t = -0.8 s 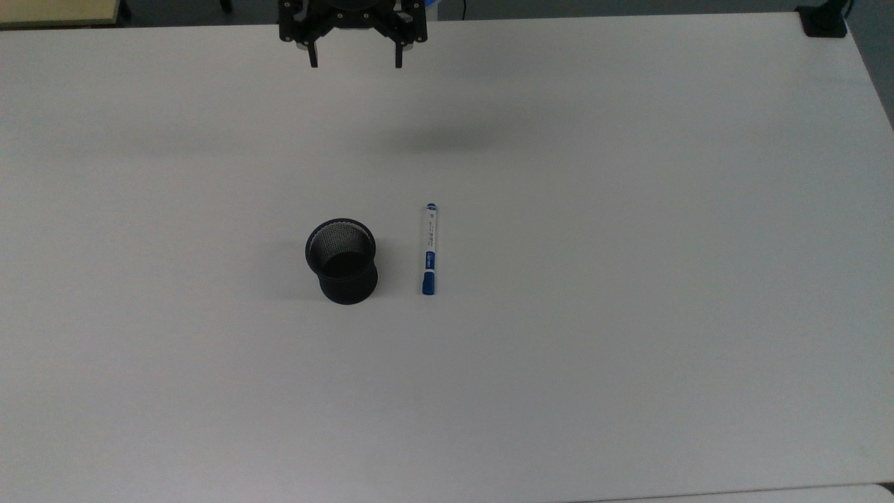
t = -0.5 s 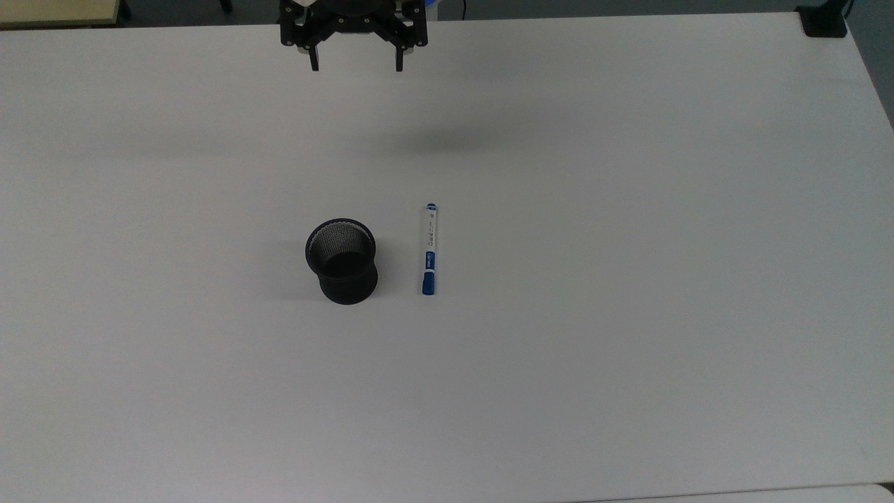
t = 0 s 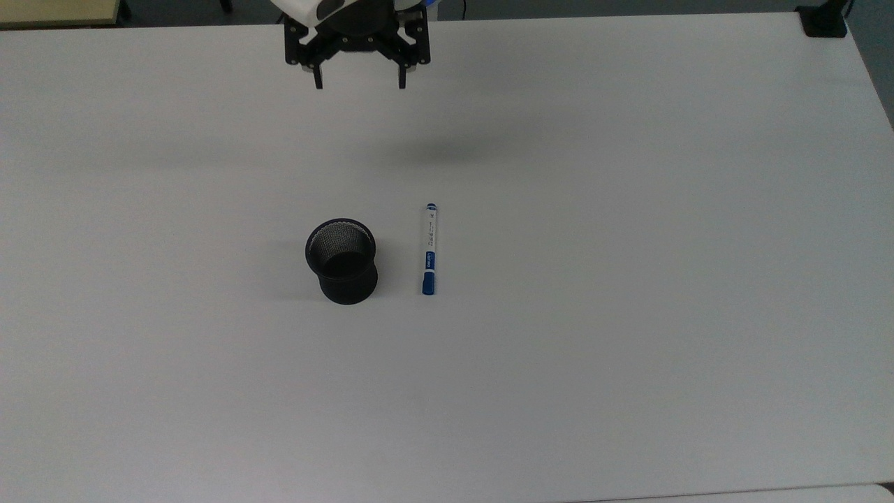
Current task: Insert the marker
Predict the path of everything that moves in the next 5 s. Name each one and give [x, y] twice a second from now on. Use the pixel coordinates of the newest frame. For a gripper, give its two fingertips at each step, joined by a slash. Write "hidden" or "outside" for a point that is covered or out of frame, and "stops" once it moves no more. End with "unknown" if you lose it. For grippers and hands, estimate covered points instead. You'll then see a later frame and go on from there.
blue and white marker: [430, 249] [430, 249] [430, 249] [430, 249] [445, 250] [436, 251] [407, 250] [322, 245] [300, 251] [324, 260] [336, 265]
gripper: [322, 80]/[397, 80] [373, 169]/[441, 166] [404, 231]/[466, 230] [417, 266]/[463, 269] [433, 283]/[453, 285] [437, 288]/[449, 290] [403, 273]/[416, 276] [313, 266]/[326, 271] [283, 276]/[297, 281] [297, 287]/[315, 292] [301, 270]/[369, 289]

